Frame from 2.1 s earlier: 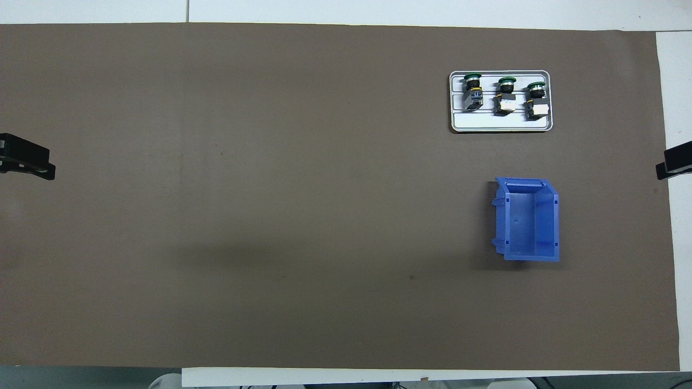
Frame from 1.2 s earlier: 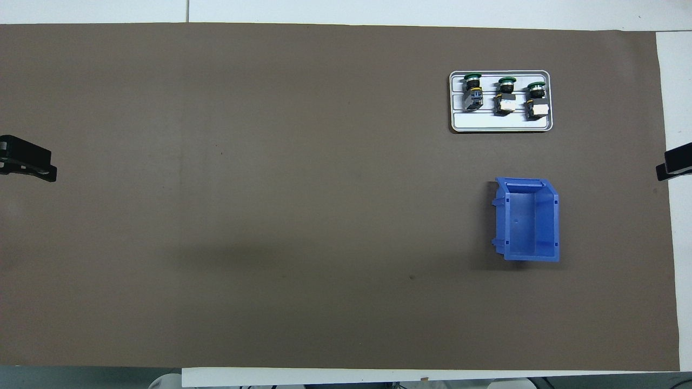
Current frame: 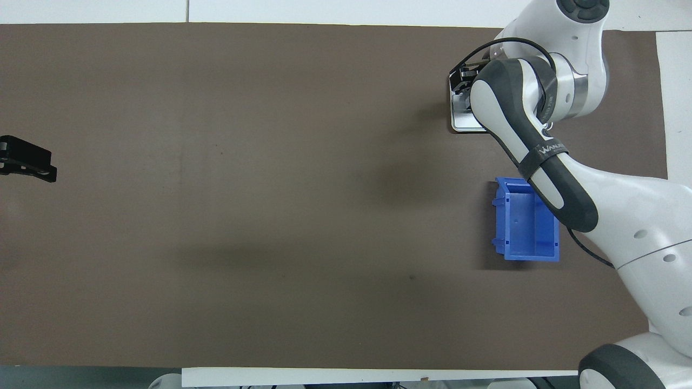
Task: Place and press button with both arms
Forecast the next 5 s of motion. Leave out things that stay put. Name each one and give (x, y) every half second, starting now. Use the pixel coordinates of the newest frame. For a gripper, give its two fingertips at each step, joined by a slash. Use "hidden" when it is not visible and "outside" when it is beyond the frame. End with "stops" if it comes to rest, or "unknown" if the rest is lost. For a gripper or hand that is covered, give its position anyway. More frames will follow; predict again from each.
robot's right gripper: (490, 87)/(457, 92) (496, 81)/(464, 86) (487, 89)/(458, 94) (481, 100)/(467, 102) (487, 105)/(473, 107) (415, 144)/(400, 140) (387, 168)/(374, 160) (371, 178)/(365, 165) (328, 209)/(327, 195) (320, 213)/(319, 200) (320, 214)/(320, 201)

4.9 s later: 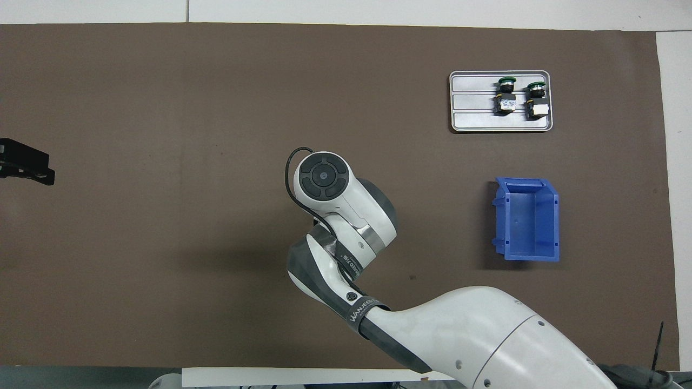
robot's left gripper: (45, 178)/outside (45, 179)/outside (46, 179)/outside (73, 177)/(9, 198) (159, 170)/(114, 209) (214, 162)/(193, 211) (281, 176)/(272, 220) (317, 184)/(315, 223) (327, 187)/(326, 224) (330, 188)/(331, 219) (331, 190)/(332, 218)
robot's right gripper: (320, 214)/(320, 201) (324, 223)/(322, 197) (346, 209)/(337, 171) (473, 172)/(435, 141) (608, 146)/(554, 135) (691, 150)/(630, 151) outside/(638, 156) outside/(645, 155) outside/(653, 154) outside/(657, 156) outside/(652, 157)

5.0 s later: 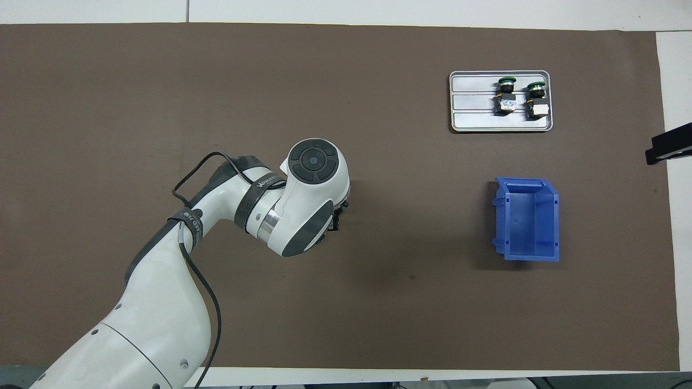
green push button: hidden hidden hidden (304, 192) (289, 184) (293, 180) (295, 182) (294, 189) (293, 195) (292, 201) (294, 203)
robot's left gripper: (331, 189)/(332, 218) (333, 200)/(334, 213) (333, 199)/(333, 212) (311, 180)/(312, 195) (286, 176)/(286, 191) (296, 172)/(296, 187) (297, 171)/(299, 186) (294, 181)/(296, 195) (292, 186)/(295, 200) (294, 193)/(297, 207) (296, 193)/(299, 207)

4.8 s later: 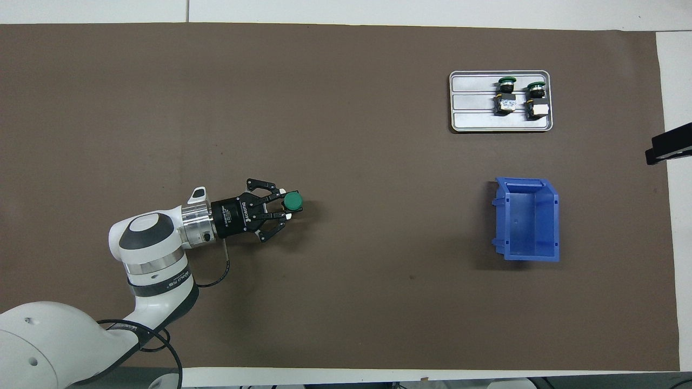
green push button: (293, 202) (294, 203) (293, 205) (290, 209) (287, 212) (284, 216) stops
robot's left gripper: (295, 192)/(298, 206) (296, 194)/(300, 207) (295, 192)/(299, 208) (284, 181)/(294, 218) (282, 178)/(292, 216) (285, 180)/(295, 218) (291, 181)/(301, 219) (283, 176)/(294, 217) (272, 181)/(272, 225) (251, 177)/(232, 218) (251, 185)/(223, 210)

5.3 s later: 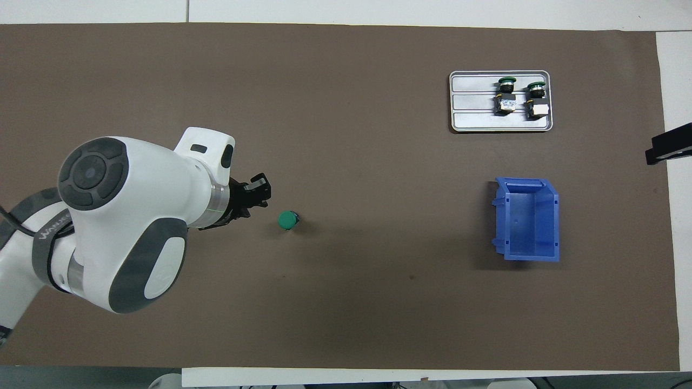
robot's left gripper: (262, 199)/(243, 211) (276, 211)/(276, 212) (282, 213)/(282, 213) (285, 214)/(284, 214) (285, 215)/(284, 216) (285, 209)/(276, 213) (231, 171)/(193, 192) (121, 165)/(73, 185) (65, 173)/(4, 192) (33, 177)/outside (56, 177)/outside
robot's right gripper: outside/(652, 157) outside/(652, 157) outside/(652, 157) outside/(652, 157) outside/(652, 157) outside/(652, 157) outside/(652, 157) outside/(652, 157) (686, 152)/(627, 155) (460, 164)/(406, 160) (306, 200)/(266, 181)

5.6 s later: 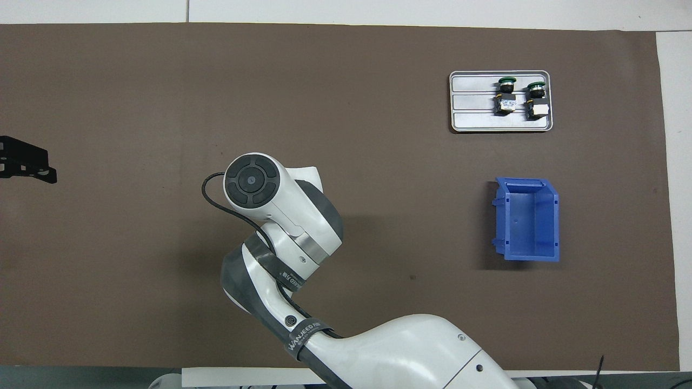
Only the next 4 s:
robot's right gripper: (298, 217)/(265, 196) (300, 223)/(266, 202) (299, 221)/(266, 200) (299, 222)/(265, 201) (303, 229)/(269, 208) (305, 229)/(284, 215) (318, 212)/(304, 206) (474, 179)/(456, 179) (543, 188)/(526, 189)

